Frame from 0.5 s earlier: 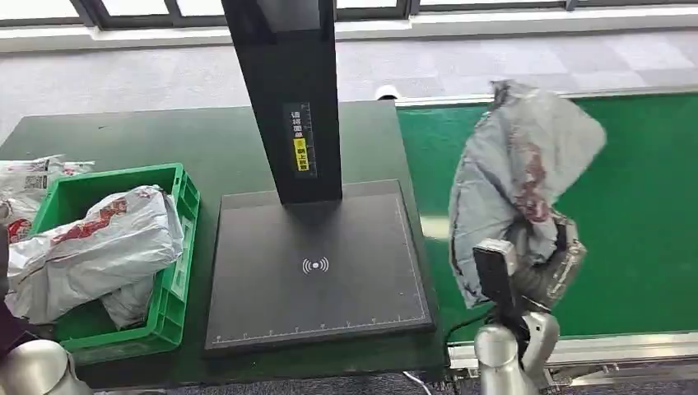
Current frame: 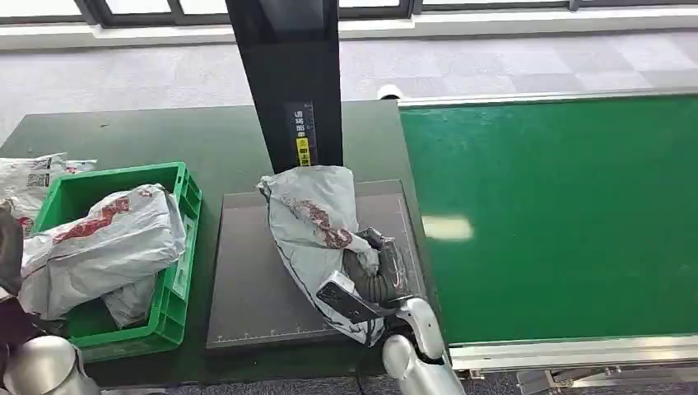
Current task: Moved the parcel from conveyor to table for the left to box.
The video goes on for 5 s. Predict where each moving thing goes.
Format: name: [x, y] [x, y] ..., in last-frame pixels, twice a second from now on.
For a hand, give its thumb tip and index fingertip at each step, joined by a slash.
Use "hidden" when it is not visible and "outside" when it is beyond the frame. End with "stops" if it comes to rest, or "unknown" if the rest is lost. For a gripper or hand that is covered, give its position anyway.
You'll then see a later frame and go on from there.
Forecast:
grey plastic parcel with red print: [324, 249] [321, 259] [319, 270] [317, 276] [317, 276] [317, 276] [317, 276] [317, 276] [317, 275] [309, 269] [256, 248]
left robot hand: [4, 211]/[0, 185] [9, 210]/[0, 181] [14, 209]/[0, 177] [44, 205]/[1, 169] [112, 197]/[5, 157] [197, 211]/[93, 162] [292, 242]/[238, 180] [324, 275]/[291, 216] [319, 278]/[297, 231] [300, 259]/[291, 241] [249, 238]/[236, 223]
right robot hand: [348, 254]/[362, 232] [340, 255]/[370, 214] [333, 255]/[378, 195] [344, 252]/[409, 178] [383, 244]/[475, 164] [402, 240]/[507, 157] [409, 239]/[515, 156] [407, 239]/[513, 156] [405, 239]/[509, 157] stops

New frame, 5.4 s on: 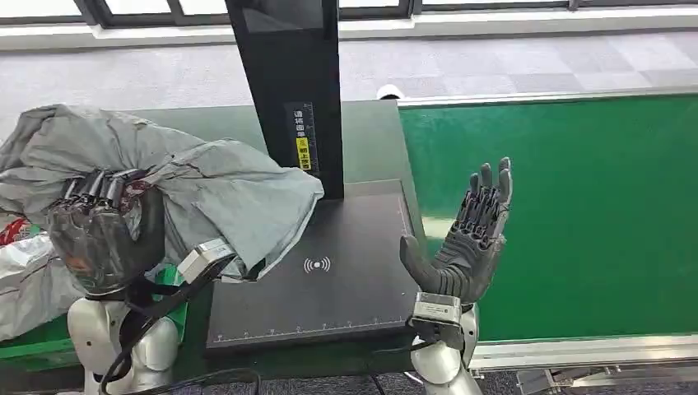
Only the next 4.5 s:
grey plastic parcel with red print: [164, 188] [130, 205] [97, 214] [63, 190] [29, 167] [14, 173] [28, 220] [31, 228] stops
left robot hand: [154, 190]/[126, 175] [90, 210]/[59, 193] [35, 223]/[5, 205] [22, 210]/[3, 192] [8, 198]/[1, 180] [0, 207]/[0, 188] [7, 244]/[0, 224] [17, 245]/[0, 220] [140, 225]/[75, 161] [253, 238]/[178, 149]
right robot hand: [406, 238]/[505, 159] [406, 238]/[506, 159] [407, 238]/[506, 160] [405, 239]/[504, 161] [404, 240]/[502, 162] [403, 240]/[498, 163] [401, 241]/[494, 165] [402, 240]/[495, 166] [374, 252]/[448, 166] [339, 276]/[400, 174]

